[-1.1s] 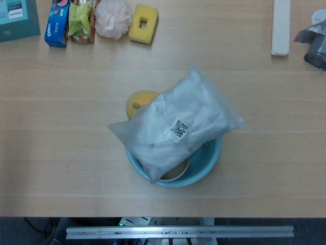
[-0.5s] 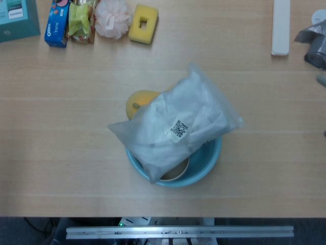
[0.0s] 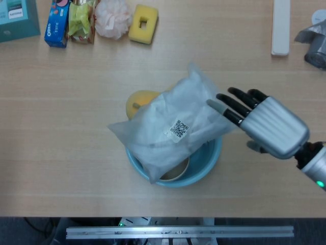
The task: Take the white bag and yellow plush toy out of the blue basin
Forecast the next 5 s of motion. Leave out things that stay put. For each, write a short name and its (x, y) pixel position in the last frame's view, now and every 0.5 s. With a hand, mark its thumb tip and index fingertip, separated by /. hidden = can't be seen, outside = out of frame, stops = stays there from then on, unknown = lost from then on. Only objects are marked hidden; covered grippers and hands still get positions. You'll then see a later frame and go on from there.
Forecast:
white plastic bag: (177, 122) (176, 122) (174, 118) (196, 93) (243, 54) (259, 58) (250, 82) stops
yellow plush toy: (168, 114) (167, 114) (168, 108) (168, 103) (168, 104) (168, 104) (168, 104) (168, 104) (168, 103) (170, 91) (185, 75)
blue basin: (173, 139) (172, 139) (169, 134) (167, 130) (168, 130) (168, 130) (168, 130) (168, 130) (169, 129) (168, 126) (167, 126)
beige bowl: (167, 159) (166, 159) (162, 154) (160, 149) (160, 149) (160, 149) (160, 149) (160, 149) (162, 148) stops
five-fingered robot hand: (248, 144)/(207, 102) (195, 144)/(158, 111) (181, 137)/(154, 112) (204, 115)/(185, 89) (248, 77)/(234, 44) (256, 71)/(242, 30) (238, 97)/(212, 46) (215, 120)/(183, 75) (195, 120)/(166, 84) (195, 110)/(169, 75) (209, 95)/(187, 59)

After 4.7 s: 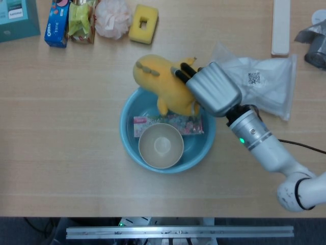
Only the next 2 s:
yellow plush toy: (172, 85) (194, 69) (204, 57) (200, 53) (200, 53)
five-fingered robot hand: (197, 105)/(172, 69) (216, 88)/(197, 53) (232, 82)/(214, 40) (239, 88)/(216, 35) outside

